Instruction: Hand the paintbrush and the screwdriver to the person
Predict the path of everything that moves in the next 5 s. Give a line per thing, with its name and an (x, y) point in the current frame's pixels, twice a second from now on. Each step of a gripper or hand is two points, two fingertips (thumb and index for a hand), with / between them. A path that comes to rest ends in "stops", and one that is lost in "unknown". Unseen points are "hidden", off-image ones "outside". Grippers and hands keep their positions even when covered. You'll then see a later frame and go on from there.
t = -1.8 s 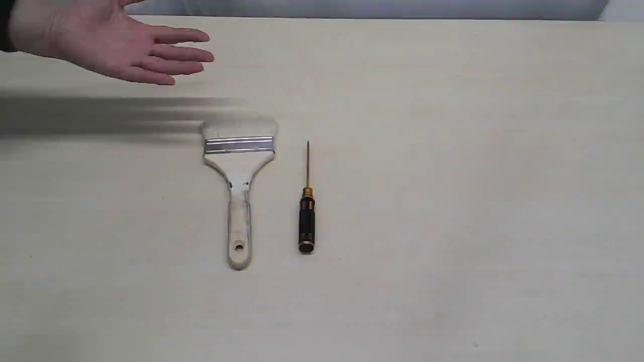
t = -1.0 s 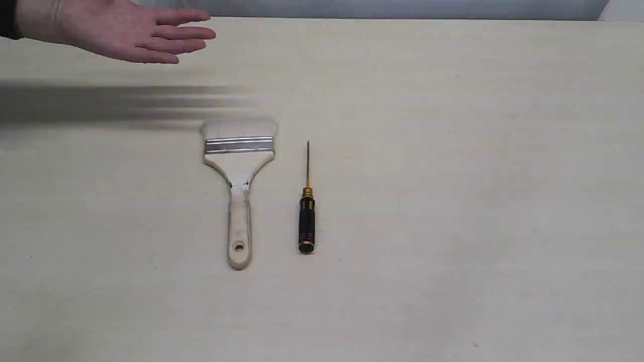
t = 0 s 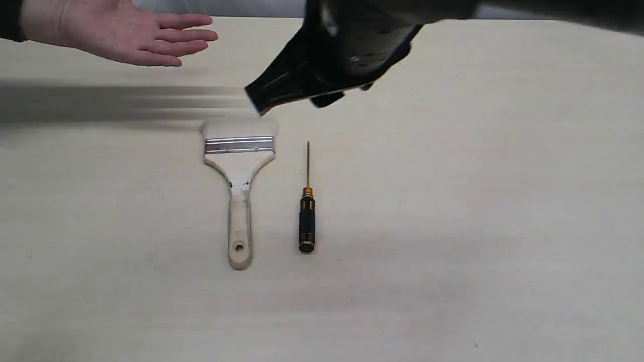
black and gold screwdriver: (307, 203) (307, 203) (307, 203) (306, 184) (226, 51) (172, 46) hidden hidden hidden hidden hidden
wide paintbrush with wooden handle: (240, 179) (240, 179) (240, 179) (240, 179) (240, 179) (240, 179) (240, 179) (240, 179) (240, 179) (237, 169) (233, 151)
person's hand: (147, 0)/(212, 20) (148, 0)/(213, 22) (151, 0)/(215, 21) (157, 0)/(216, 30) (161, 8)/(219, 49) (161, 12)/(222, 70) outside outside (166, 0)/(227, 3) (169, 0)/(229, 14) (173, 0)/(230, 33)
robot's right gripper: (310, 89)/(352, 64) (281, 178)/(327, 157) (277, 216)/(320, 198) (303, 216)/(318, 209) (214, 49)/(234, 43) (161, 72)/(180, 64) (184, 67)/(231, 47) (188, 131)/(233, 114) (206, 197)/(245, 183) (225, 203)/(263, 189) (245, 189)/(266, 179)

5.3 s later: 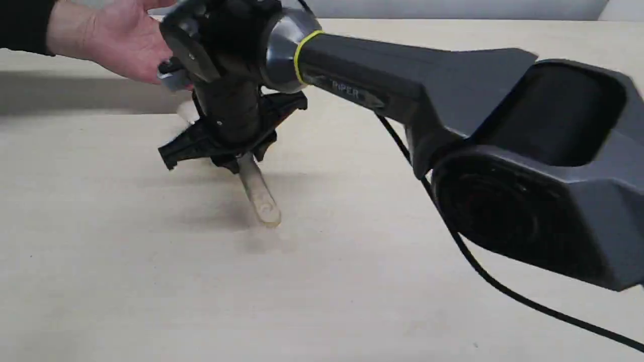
wide paintbrush with wooden handle: (230, 141) (210, 112) (189, 83) (131, 78) (6, 131) hidden hidden hidden hidden hidden hidden
person's hand: (176, 0)/(231, 44) (160, 7)/(216, 49) (144, 14)/(201, 54) (99, 41)/(149, 76) (2, 107)/(27, 132) outside outside outside outside outside outside
robot's right gripper: (234, 171)/(256, 161) (134, 38)/(163, 28) (147, 68)/(168, 58) outside (385, 5)/(390, 3) (575, 50)/(581, 48) outside outside outside outside outside

